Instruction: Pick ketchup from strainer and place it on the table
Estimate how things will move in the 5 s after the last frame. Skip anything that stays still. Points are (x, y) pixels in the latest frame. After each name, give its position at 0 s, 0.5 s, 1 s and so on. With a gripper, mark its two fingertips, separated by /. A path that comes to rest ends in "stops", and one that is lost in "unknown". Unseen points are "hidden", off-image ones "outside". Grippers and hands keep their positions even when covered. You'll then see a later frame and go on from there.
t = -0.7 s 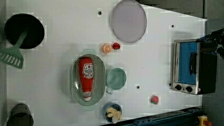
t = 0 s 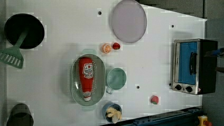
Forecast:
red ketchup bottle: (86, 77) (86, 77) (86, 77) (86, 77) (86, 77) (86, 77) (87, 77) (92, 78) (107, 74) (139, 58) (176, 49)
black two-finger gripper: (204, 55)/(215, 69) (152, 67)/(168, 73) (109, 79)/(127, 81) (88, 82)/(105, 84) (83, 79)/(99, 81) (82, 77)/(97, 78) (81, 74)/(94, 76) (85, 73)/(99, 74) (100, 68)/(114, 69) (133, 51)/(146, 55) (172, 42)/(183, 48)

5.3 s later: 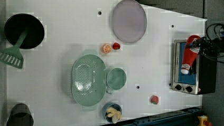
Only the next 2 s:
red ketchup bottle: (190, 53) (175, 57) (162, 60) (150, 64) (143, 65)
black two-finger gripper: (190, 45)/(198, 53) (172, 52)/(181, 57) (163, 54)/(173, 59) (154, 55)/(165, 61) (149, 56)/(160, 62)

